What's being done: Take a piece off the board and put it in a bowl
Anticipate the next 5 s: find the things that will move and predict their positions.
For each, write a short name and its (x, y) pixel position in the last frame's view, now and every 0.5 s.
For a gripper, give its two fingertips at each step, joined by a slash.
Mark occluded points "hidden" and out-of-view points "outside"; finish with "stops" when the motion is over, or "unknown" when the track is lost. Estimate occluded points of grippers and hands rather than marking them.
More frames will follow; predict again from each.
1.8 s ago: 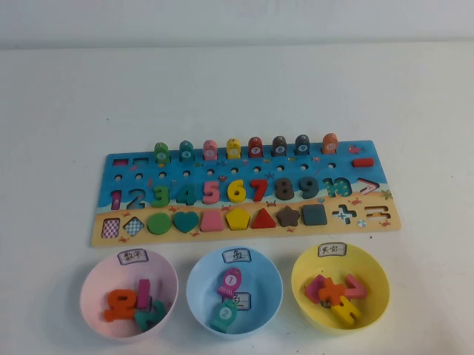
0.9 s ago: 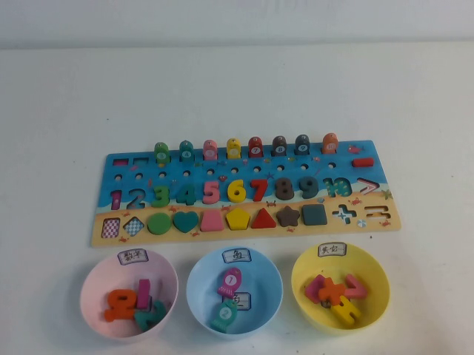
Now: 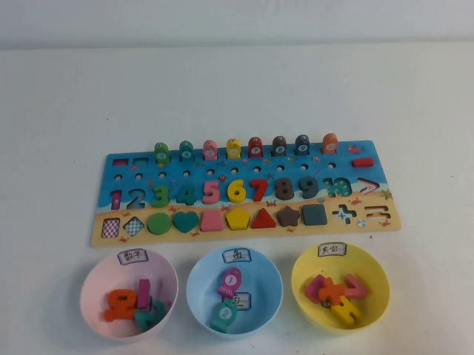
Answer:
robot's right gripper: outside outside (410, 202)/(410, 202) (366, 164)/(367, 164) (350, 155)/(375, 151) (350, 172)/(375, 168) (351, 171)/(376, 168) (349, 166)/(375, 164) (349, 165)/(374, 162) (352, 165)/(372, 162) (354, 165)/(372, 161)

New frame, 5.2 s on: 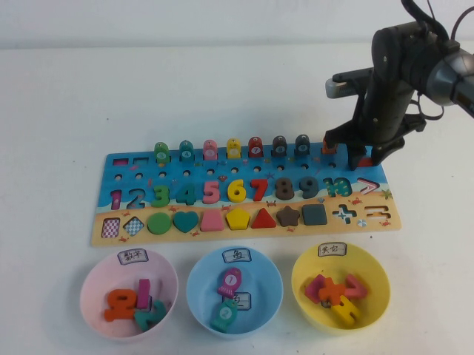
red minus-sign block: (363, 162) (358, 135) hidden hidden hidden hidden hidden hidden (325, 318) stops
robot's right gripper: (354, 165)/(372, 161) (349, 136)/(367, 133) (361, 134)/(380, 131) (373, 184)/(396, 179) (341, 247)/(363, 239) (351, 289)/(373, 281) (345, 307)/(366, 299) (344, 308)/(366, 299) (338, 305)/(365, 294) (358, 287)/(360, 286) (371, 265)/(371, 265)

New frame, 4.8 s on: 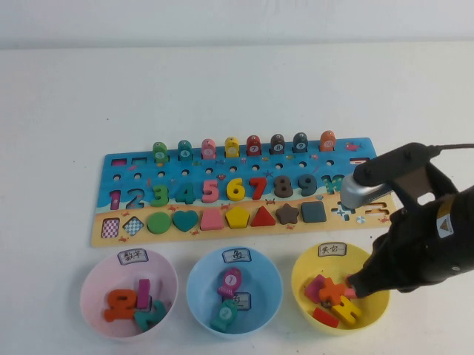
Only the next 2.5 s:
robot's right gripper: (373, 271)/(373, 271) (410, 243)/(410, 243) outside outside outside outside

